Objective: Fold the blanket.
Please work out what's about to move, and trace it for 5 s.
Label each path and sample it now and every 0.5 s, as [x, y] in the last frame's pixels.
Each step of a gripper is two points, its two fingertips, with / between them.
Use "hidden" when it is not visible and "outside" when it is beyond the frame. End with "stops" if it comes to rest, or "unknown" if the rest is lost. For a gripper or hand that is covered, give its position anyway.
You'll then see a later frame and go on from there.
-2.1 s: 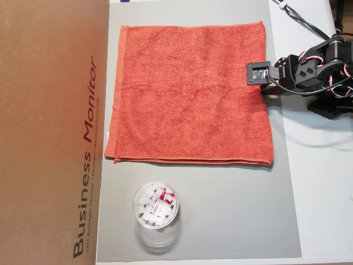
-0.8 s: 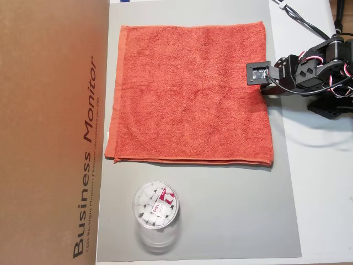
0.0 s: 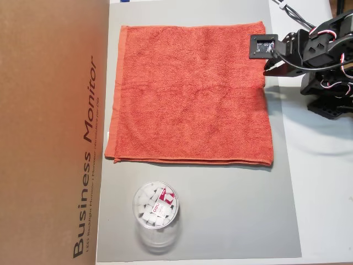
gripper: [263, 72]/[263, 71] [265, 45]/[266, 44] [277, 24]/[279, 23] [283, 11]/[296, 5] [272, 13]/[287, 7] [263, 21]/[276, 16] [259, 24]/[272, 19] [256, 29]/[268, 23] [254, 31]/[266, 25] [246, 37]/[258, 30] [247, 39]/[252, 36]

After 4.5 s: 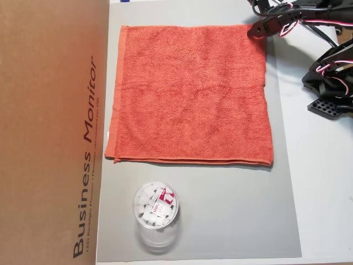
orange towel: [192, 94] [192, 94] [192, 94] [191, 95] [191, 93] [191, 92] [189, 92] [186, 94] [180, 98] [174, 103] [171, 107]
gripper: [247, 36]/[258, 30] [247, 39]/[253, 35] [248, 39]/[249, 39] [248, 36]/[249, 36] [247, 27]/[247, 26] [237, 22]/[237, 22] [218, 21]/[219, 21] [200, 24]/[201, 24] [174, 36]/[175, 35] [153, 65]/[153, 65] [142, 90]/[142, 90]

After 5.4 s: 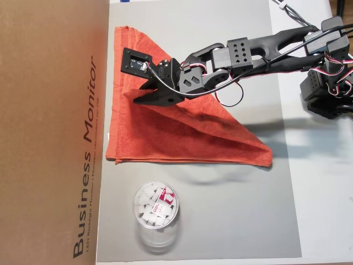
gripper: [133, 101]/[133, 100] [127, 110]/[127, 110] [123, 120]/[123, 120] [128, 137]/[128, 137] [127, 141]/[127, 141] [129, 151]/[123, 140] [133, 164]/[128, 155] [133, 162]/[131, 156] [141, 142]/[139, 135] [157, 131]/[155, 121] [185, 119]/[185, 111]

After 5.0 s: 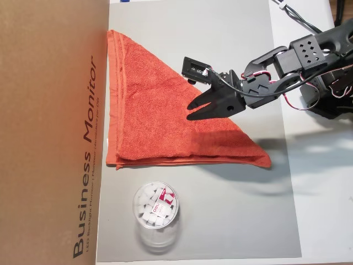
gripper: [185, 119]/[185, 111] [214, 117]/[218, 112] [240, 122]/[246, 118] [252, 127]/[257, 121] [252, 119]/[252, 109] [254, 119]/[245, 112] [263, 131]/[253, 129] [263, 143]/[249, 143] [258, 151]/[245, 151] [261, 155]/[250, 156] [259, 156]/[258, 156]

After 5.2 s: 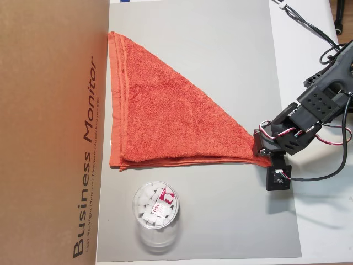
orange towel: [167, 116] [174, 117] [181, 119] [189, 120] [185, 118] [178, 114] [172, 108] [166, 99] [164, 92] [161, 85] [158, 77]
gripper: [258, 156]/[257, 156] [268, 153]/[267, 152] [279, 150]/[278, 150] [289, 152]/[288, 152] [268, 132]/[268, 131] [240, 109]/[239, 109] [201, 80]/[201, 79] [174, 45]/[174, 45] [155, 22]/[155, 22] [150, 11]/[151, 11] [140, 7]/[140, 7]

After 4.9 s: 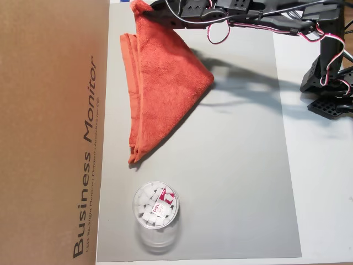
orange towel: [159, 79] [151, 66] [150, 67] [149, 68] [148, 70] [149, 73] [148, 74] [148, 73] stops
gripper: [143, 11]/[143, 11] outside [134, 7]/[135, 7] [127, 9]/[127, 9] [118, 9]/[119, 9] [126, 18]/[126, 17] [121, 28]/[123, 18] [117, 28]/[120, 11] [133, 20]/[135, 10] [151, 16]/[151, 16] [168, 22]/[168, 22]

